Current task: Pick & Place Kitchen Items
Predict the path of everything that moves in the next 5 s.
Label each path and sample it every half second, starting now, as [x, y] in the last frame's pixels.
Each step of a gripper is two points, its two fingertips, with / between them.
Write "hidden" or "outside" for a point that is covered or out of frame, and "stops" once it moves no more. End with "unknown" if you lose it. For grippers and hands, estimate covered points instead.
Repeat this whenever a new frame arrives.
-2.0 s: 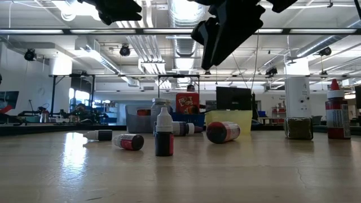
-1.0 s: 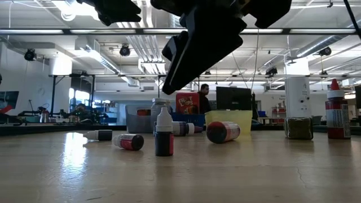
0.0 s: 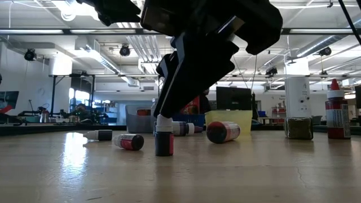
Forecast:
small dropper bottle with red label: [164, 133] [164, 133] [164, 133] [165, 133] [171, 109] [198, 67] [222, 74] [219, 92] [214, 104] [215, 109] hidden
robot's right gripper: [163, 116]/[157, 119] [163, 133]/[157, 133] [161, 130]/[157, 130] [161, 129]/[158, 130] [166, 113]/[162, 115] [194, 59]/[192, 61] [220, 72]/[221, 72] [214, 90]/[216, 91] [214, 107]/[216, 107] [215, 111]/[217, 111] [216, 115]/[218, 115]

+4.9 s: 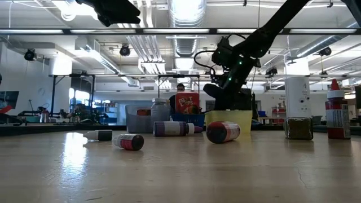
robot's right gripper: [215, 114]/[217, 114] [215, 115]/[217, 115] [215, 118]/[218, 118] [215, 118]/[217, 118] [216, 121]/[219, 121] [216, 121]/[219, 121] [216, 120]/[218, 120] [213, 110]/[217, 111] [219, 63]/[222, 64] [238, 45]/[240, 46] [246, 48]/[246, 49]

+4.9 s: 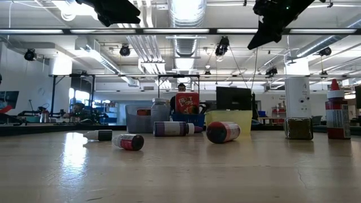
robot's left gripper: [139, 20]/[139, 13] [139, 20]/[139, 13] [139, 20]/[139, 13] [139, 20]/[139, 13] [139, 20]/[139, 12] [140, 19]/[140, 10] [128, 58]/[128, 53] [98, 65]/[100, 65] [84, 104]/[85, 101] [83, 114]/[81, 115] [87, 134]/[87, 136]
robot's right gripper: [248, 49]/[248, 50] [240, 43]/[239, 44] [260, 41]/[260, 41] [288, 29]/[288, 29] stops

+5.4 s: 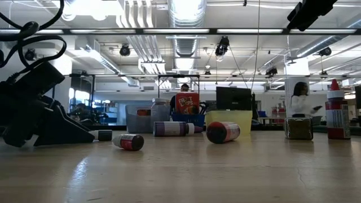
small dark dropper bottle with white cap: [99, 135] [99, 135] [99, 135] [102, 135] [102, 135] [103, 135] [110, 130] [132, 86] [157, 85] [176, 105] [173, 118]
robot's left gripper: [89, 134]/[90, 138] [85, 144]/[87, 149] [86, 145]/[87, 148] [89, 144]/[89, 146] [89, 143]/[90, 145] [89, 143]/[90, 145] [101, 128]/[100, 128] [123, 75]/[122, 74] [155, 77]/[154, 76] [173, 95]/[173, 95] [167, 110]/[167, 109]

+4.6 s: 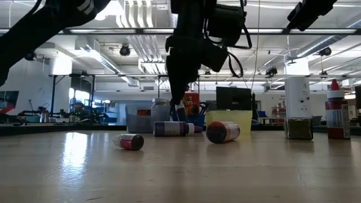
small dark dropper bottle with white cap: [180, 110] [171, 121] [170, 128] [170, 128] [174, 129] stops
robot's left gripper: [174, 101]/[174, 100] [165, 112]/[164, 112] [163, 119]/[163, 118] [164, 119]/[163, 118] [159, 109]/[157, 106] [163, 58]/[162, 51] [186, 15]/[181, 4] [152, 34]/[144, 26] [113, 74]/[102, 69] [107, 110]/[95, 106] [116, 139]/[104, 139]

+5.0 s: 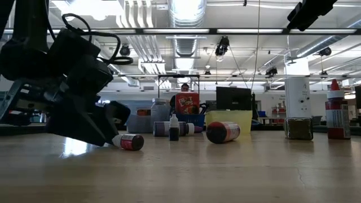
small dropper bottle with pink label: [127, 142] [127, 142] [129, 141] [130, 141] [143, 115] [184, 73] [195, 89] [183, 112] [178, 123] [183, 126] [186, 127]
robot's left gripper: [116, 138]/[104, 137] [119, 144]/[107, 144] [121, 149]/[110, 150] [120, 149]/[112, 150] [130, 132]/[122, 131] [182, 55]/[177, 53] [194, 77]/[190, 76] [178, 101]/[174, 101] [168, 111]/[161, 111] [185, 112]/[176, 115] [184, 115]/[175, 118]

